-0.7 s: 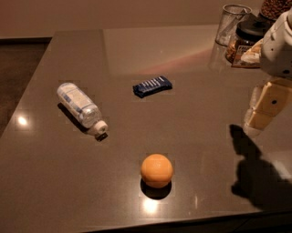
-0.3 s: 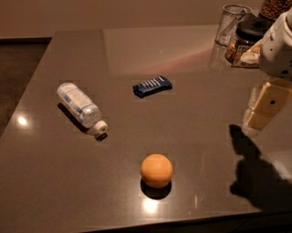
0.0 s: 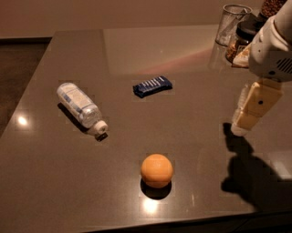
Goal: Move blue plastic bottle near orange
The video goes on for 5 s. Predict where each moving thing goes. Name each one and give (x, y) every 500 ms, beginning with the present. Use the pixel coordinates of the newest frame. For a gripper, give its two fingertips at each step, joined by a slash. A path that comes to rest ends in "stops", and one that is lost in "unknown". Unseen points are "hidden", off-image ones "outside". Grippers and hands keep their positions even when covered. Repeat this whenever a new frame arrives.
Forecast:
robot gripper with tan fingers: (237, 132)/(234, 62) (197, 135)/(205, 69) (163, 135)/(178, 74) (146, 133)/(163, 75) (127, 127)/(151, 75) (107, 120)/(141, 74) (92, 119)/(133, 78) (79, 122)/(124, 84) (73, 123)/(113, 90) (74, 123)/(103, 97) (84, 119)/(100, 101)

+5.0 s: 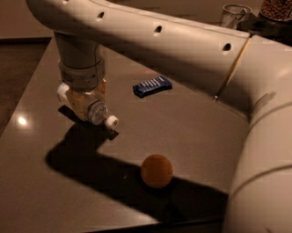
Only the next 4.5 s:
clear plastic bottle with blue and white label: (85, 106) (98, 108) (110, 110) (125, 111) (137, 114) (148, 118) (154, 122) (158, 125) (157, 128) (156, 130)
robot gripper with tan fingers: (84, 119)/(100, 101) (96, 122)/(113, 104) (109, 125)/(126, 106) (123, 127)/(141, 107) (134, 130)/(153, 110) (145, 134)/(163, 114) (152, 138)/(169, 118) (155, 141)/(172, 121) (149, 146)/(175, 119) (142, 149)/(179, 116)

